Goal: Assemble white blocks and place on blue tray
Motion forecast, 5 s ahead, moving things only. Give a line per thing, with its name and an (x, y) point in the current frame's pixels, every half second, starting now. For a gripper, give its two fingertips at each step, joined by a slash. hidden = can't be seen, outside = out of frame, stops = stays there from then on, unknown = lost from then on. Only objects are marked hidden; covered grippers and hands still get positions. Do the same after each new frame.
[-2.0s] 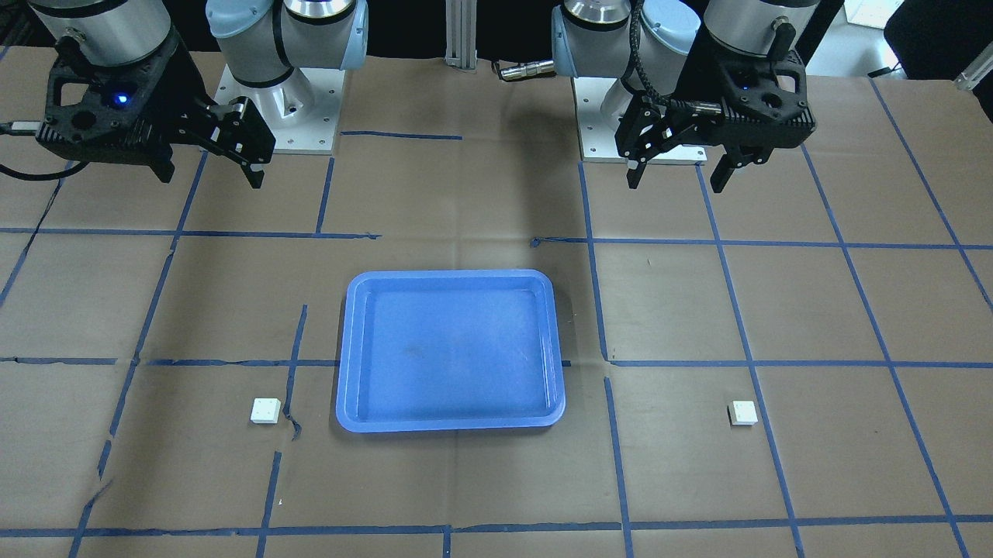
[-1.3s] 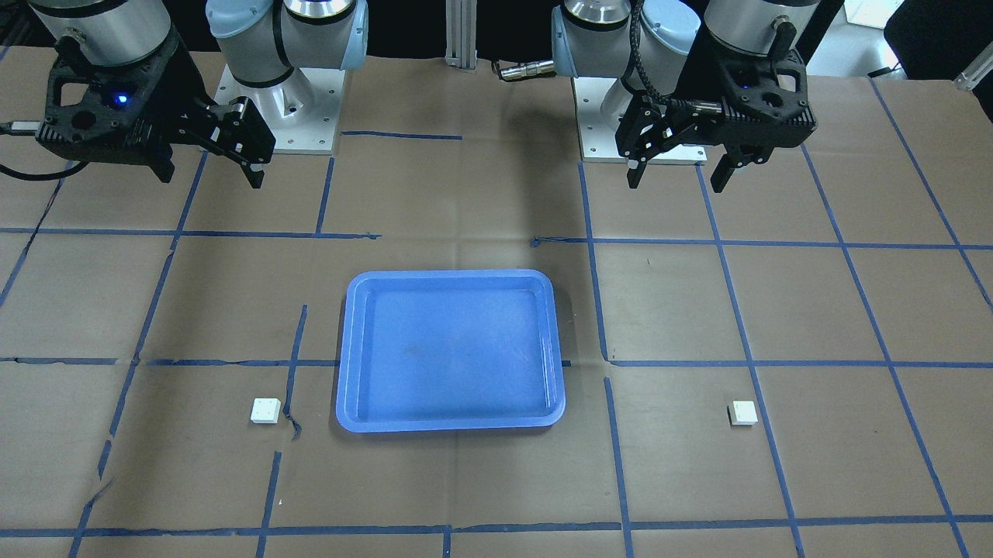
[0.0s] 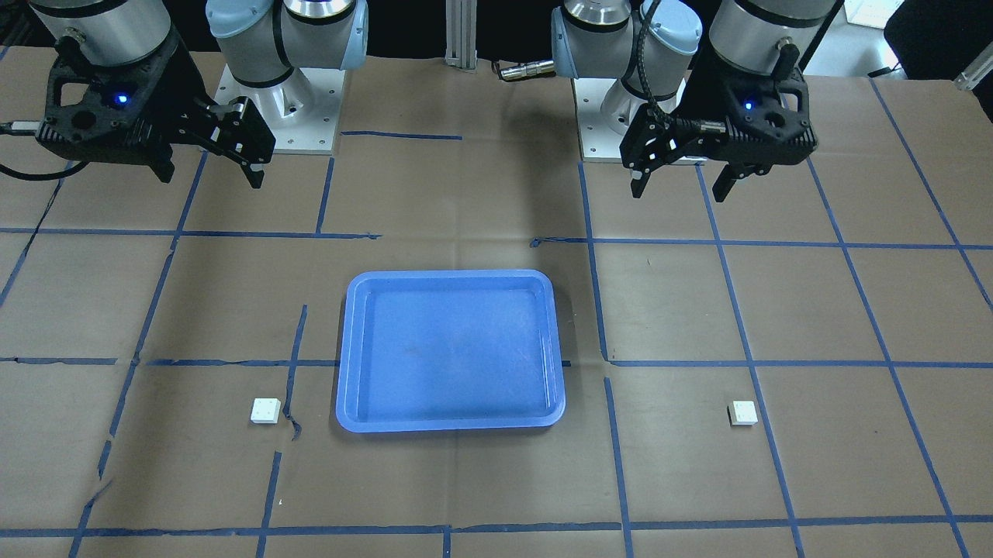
small white block: (742, 412) hidden hidden hidden hidden (746, 412) (692, 400) (610, 382) (527, 364) (500, 359) (473, 353)
robot's left gripper: (714, 202)/(640, 197) (775, 300)/(707, 296) (789, 402)/(729, 399) (786, 427)/(732, 425) (774, 422)/(725, 420) (759, 418)/(728, 416) (755, 414)/(734, 413) (665, 408)/(643, 399) (533, 375)/(519, 356) (482, 352)/(478, 332) (445, 354)/(444, 334)
robot's right gripper: (257, 182)/(174, 177) (257, 182)/(174, 177) (257, 182)/(172, 186) (250, 173)/(169, 205) (229, 189)/(178, 249) (198, 236)/(177, 306) (199, 271)/(189, 339) (221, 322)/(209, 383) (243, 361)/(225, 419) (261, 377)/(244, 434) (267, 379)/(252, 434)

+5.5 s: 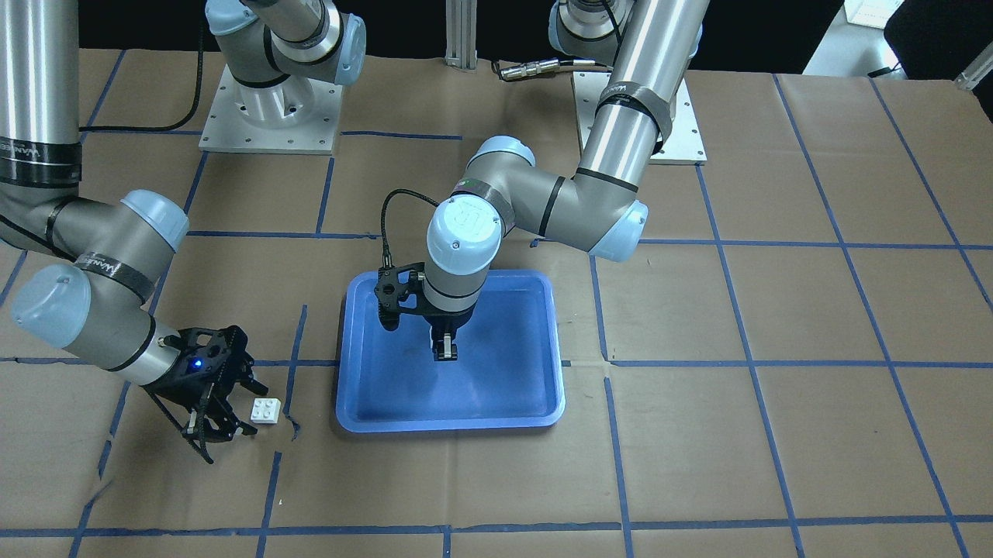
small white block: (265, 411) (264, 413) (263, 414) (259, 415) (320, 387) (380, 360) (420, 342) (421, 344) (424, 342) stops
robot's left gripper: (436, 350)/(435, 330) (439, 350)/(438, 329) (441, 358)/(437, 307) (470, 323)/(460, 269) (563, 243)/(535, 188) (644, 199)/(592, 154) (695, 187)/(622, 173) (703, 180)/(629, 176) stops
robot's right gripper: (265, 391)/(253, 435) (263, 405)/(257, 428) (260, 408)/(254, 430) (262, 405)/(254, 428) (334, 369)/(328, 391) (405, 340)/(401, 360) (418, 336)/(414, 355) (418, 340)/(416, 358) (419, 338)/(417, 357) stops

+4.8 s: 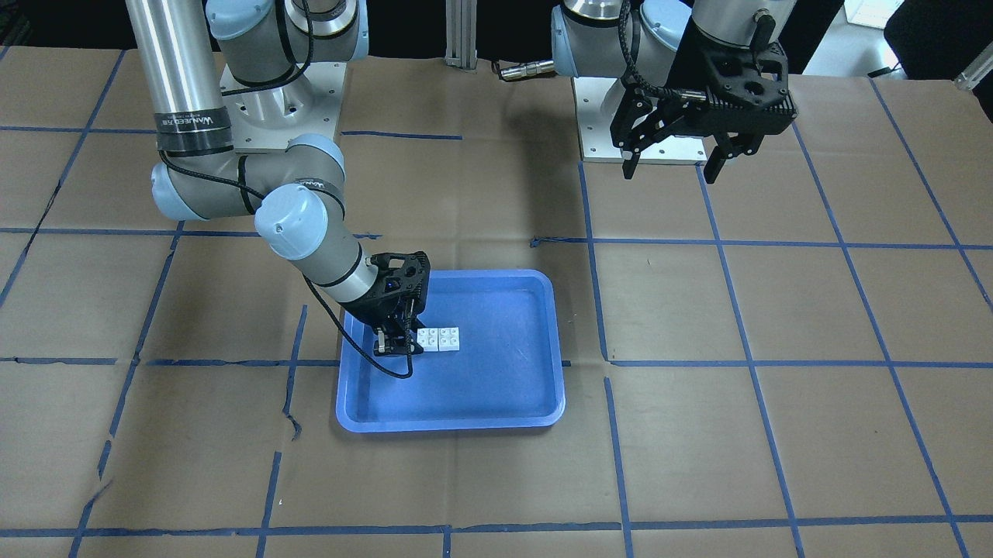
robot's right gripper: (424, 332)/(422, 351) (425, 332)/(422, 351) (425, 332)/(422, 351) (426, 331)/(422, 351) (426, 329)/(421, 353) (423, 319)/(415, 363) (410, 306)/(396, 359) (371, 284)/(344, 342) (309, 253)/(251, 303) (278, 209)/(195, 224) (259, 175)/(173, 172)

